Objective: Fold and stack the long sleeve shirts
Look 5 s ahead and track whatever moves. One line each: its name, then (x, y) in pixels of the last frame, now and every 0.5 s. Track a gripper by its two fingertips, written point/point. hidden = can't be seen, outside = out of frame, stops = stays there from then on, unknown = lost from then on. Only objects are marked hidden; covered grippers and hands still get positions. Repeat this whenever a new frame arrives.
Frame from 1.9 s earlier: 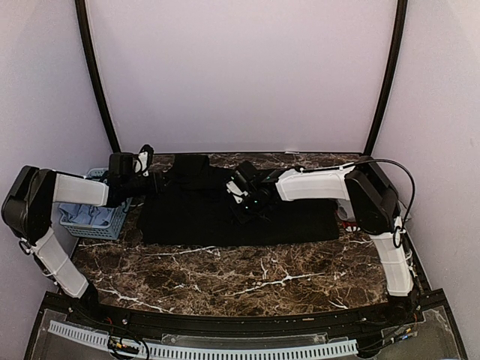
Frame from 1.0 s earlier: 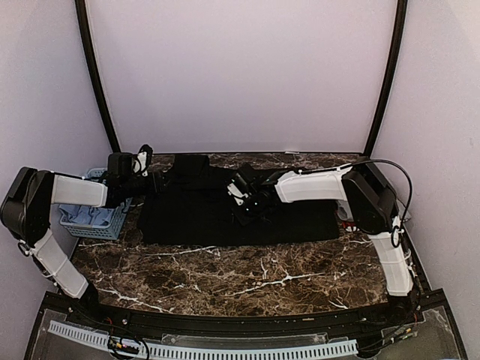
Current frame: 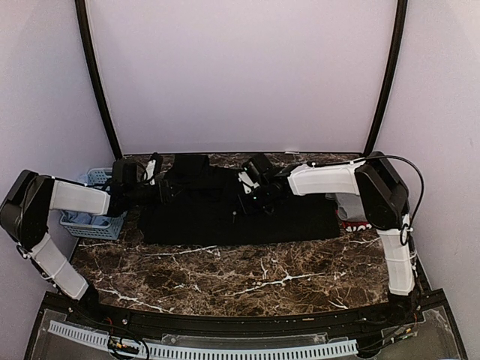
robot's left gripper: (175, 191)/(185, 190) (213, 201)/(222, 200) (221, 193)/(231, 194) (231, 196)/(231, 196) (228, 177)/(228, 177) (223, 165)/(223, 164) (222, 160)/(222, 160) (222, 162)/(222, 162) (221, 165)/(221, 165) (223, 209)/(229, 205) (204, 208)/(215, 207)
robot's right gripper: (237, 211)/(244, 209) (245, 220)/(252, 218) (249, 220)/(255, 218) (255, 218)/(261, 217) (250, 208)/(265, 209) (239, 198)/(253, 202) (232, 198)/(245, 200) (231, 194)/(239, 195) (241, 194)/(241, 194) (272, 211)/(272, 211) (291, 226)/(291, 226)

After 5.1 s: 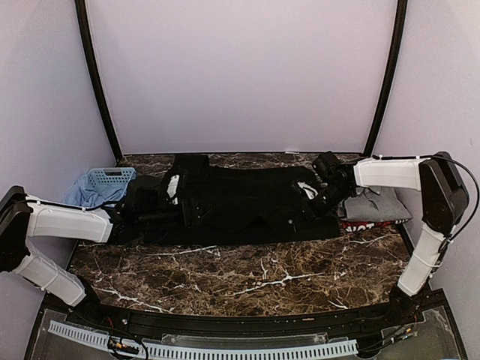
robot's left gripper: (203, 210)/(214, 209) (202, 212)/(214, 212) (203, 213)/(214, 213) (203, 214)/(215, 214) (204, 216)/(215, 215) (204, 216)/(215, 215) (193, 216)/(207, 216) (186, 216)/(202, 218) (182, 222)/(199, 225) stops
robot's right gripper: (296, 226)/(296, 226) (304, 220)/(309, 221) (304, 223)/(313, 225) (299, 222)/(308, 227) (301, 220)/(308, 224) (303, 222)/(305, 223) (312, 208)/(312, 208) (316, 212)/(319, 213) (312, 215)/(319, 217) (303, 226)/(310, 227) (307, 229)/(315, 230)

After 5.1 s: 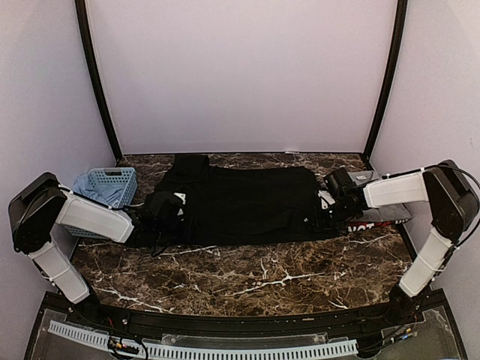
robot's right gripper: (307, 229)/(315, 230) (306, 231)/(309, 231) (311, 226)/(311, 226) (309, 223)/(316, 224) (304, 223)/(311, 223) (304, 221)/(304, 221) (313, 222)/(313, 222) (284, 229)/(299, 225) (270, 231)/(288, 223) (278, 223)/(298, 214) (293, 221)/(311, 211)

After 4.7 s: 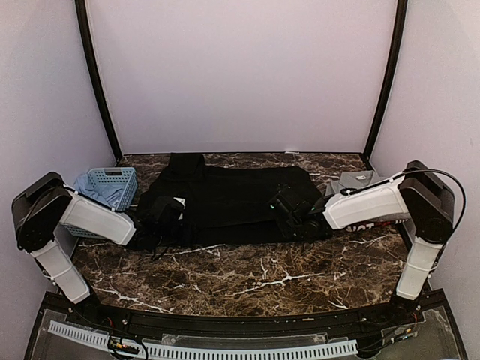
black long sleeve shirt: (232, 205) (232, 205) (232, 205) (232, 205) (232, 205) (232, 205) (231, 205) (229, 209) (225, 219) (223, 226) (222, 230)
robot's left gripper: (181, 227)/(198, 230) (181, 228)/(197, 232) (180, 228)/(197, 232) (177, 222)/(194, 225) (177, 203)/(197, 206) (200, 202)/(217, 204) (206, 214)/(222, 217) (205, 222)/(221, 225) (203, 236)/(219, 240) (198, 241)/(216, 248) (190, 230)/(213, 240)
robot's right gripper: (286, 220)/(305, 211) (298, 222)/(317, 211) (304, 225)/(322, 212) (312, 238)/(331, 223) (297, 234)/(320, 221) (272, 219)/(293, 212) (279, 224)/(298, 219) (294, 237)/(314, 233) (301, 249)/(321, 246) (309, 266)/(331, 264) (302, 236)/(328, 233)

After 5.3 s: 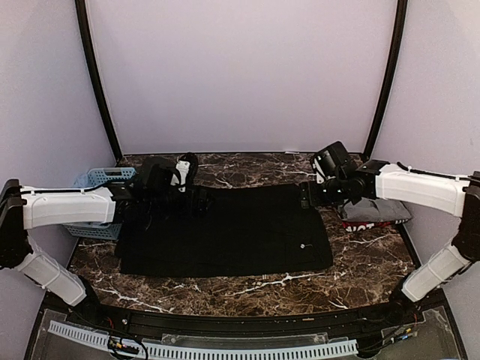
black long sleeve shirt: (222, 230) (222, 230) (222, 230) (222, 230) (221, 228) (217, 223) (213, 219) (209, 214) (208, 212) stops
robot's left gripper: (189, 195)/(214, 200) (164, 184)/(186, 182) (153, 182)/(173, 179) (164, 188)/(168, 187) (166, 168)/(166, 168) (147, 150)/(148, 150) (132, 143)/(132, 143) (121, 135)/(121, 135) (116, 130)/(116, 129) stops
robot's right gripper: (298, 199)/(321, 198) (284, 185)/(304, 182) (281, 192)/(299, 189) (282, 195)/(300, 193) (291, 189)/(309, 187) (291, 181)/(308, 175) (289, 191)/(302, 181) (290, 195)/(302, 184) (289, 184)/(301, 173) (288, 187)/(299, 176) (289, 185)/(293, 181)

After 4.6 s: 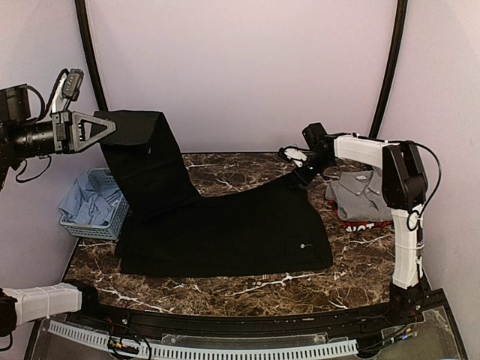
black long sleeve shirt: (205, 211) (205, 211) (202, 212) (199, 211) (199, 213) (202, 218) (207, 223) (210, 225) (211, 226) (212, 227) (215, 230)
robot's left gripper: (115, 126)/(115, 126) (117, 126)/(117, 126) (122, 126)/(122, 126) (113, 118)/(113, 118) (112, 122)/(112, 122) (117, 137)/(117, 136) (123, 151)/(123, 151) (130, 158)/(130, 158) (131, 159)/(132, 159) (133, 162)/(134, 162) (143, 167)/(144, 167)
robot's right gripper: (288, 187)/(298, 178) (290, 186)/(292, 184) (296, 200)/(296, 199) (301, 212)/(303, 211) (303, 224)/(305, 222) (303, 229)/(315, 219) (296, 219)/(312, 209) (287, 220)/(301, 214) (291, 210)/(308, 204) (300, 209)/(317, 202) (303, 188)/(321, 182)

